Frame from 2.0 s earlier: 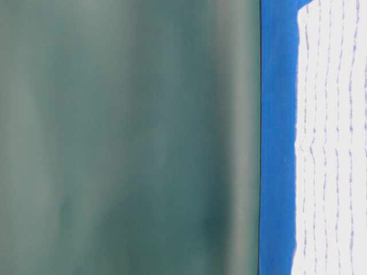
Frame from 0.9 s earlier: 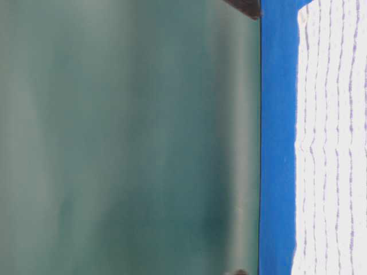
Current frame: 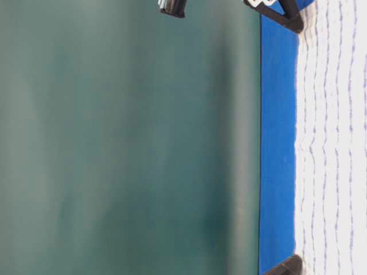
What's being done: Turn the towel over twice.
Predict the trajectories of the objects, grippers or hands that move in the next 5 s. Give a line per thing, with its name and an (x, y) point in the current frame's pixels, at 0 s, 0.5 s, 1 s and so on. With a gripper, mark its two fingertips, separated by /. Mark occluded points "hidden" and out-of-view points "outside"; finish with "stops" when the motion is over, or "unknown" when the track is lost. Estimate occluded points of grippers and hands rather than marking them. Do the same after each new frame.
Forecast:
blue-striped white towel: (338, 140) (336, 140) (311, 142) (261, 141) (222, 139) (199, 135) (216, 133) (262, 131) (316, 135) (337, 142) (337, 142)
left gripper: (300, 259)/(299, 257) (296, 266)/(294, 265) (233, 250)/(231, 247) (175, 236)/(172, 233) (137, 230)/(135, 227) (113, 246)/(111, 243) (150, 264)/(146, 261) (172, 274)/(168, 273) outside outside outside
right gripper: (302, 28)/(300, 31) (300, 25)/(298, 28) (251, 31)/(249, 33) (192, 41)/(190, 44) (136, 48)/(134, 51) (106, 25)/(103, 28) outside outside outside outside outside

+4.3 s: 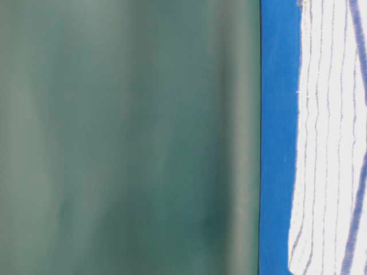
blue-striped white towel: (337, 142) (337, 142) (337, 142) (337, 142) (337, 142) (337, 142) (337, 142) (337, 142) (332, 142) (302, 141) (252, 139)
left gripper: outside outside outside outside outside (257, 264)/(236, 254) (302, 256)/(279, 254) (303, 257)/(292, 254) (289, 254)/(286, 251) (240, 244)/(237, 241) (179, 230)/(176, 227)
right gripper: outside outside outside outside outside outside (301, 6)/(297, 10) (303, 11)/(301, 15) (293, 15)/(291, 19) (245, 24)/(242, 28) (177, 42)/(175, 45)

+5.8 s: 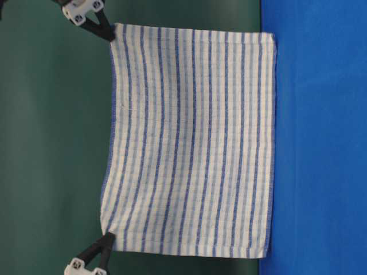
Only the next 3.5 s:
blue-striped white towel: (192, 142) (216, 142) (253, 141) (294, 140) (335, 139) stops
left gripper: (114, 237)/(112, 234) (163, 250)/(160, 247) outside outside outside outside outside outside
right gripper: (114, 37)/(112, 40) (134, 16)/(131, 19) outside outside outside outside outside outside

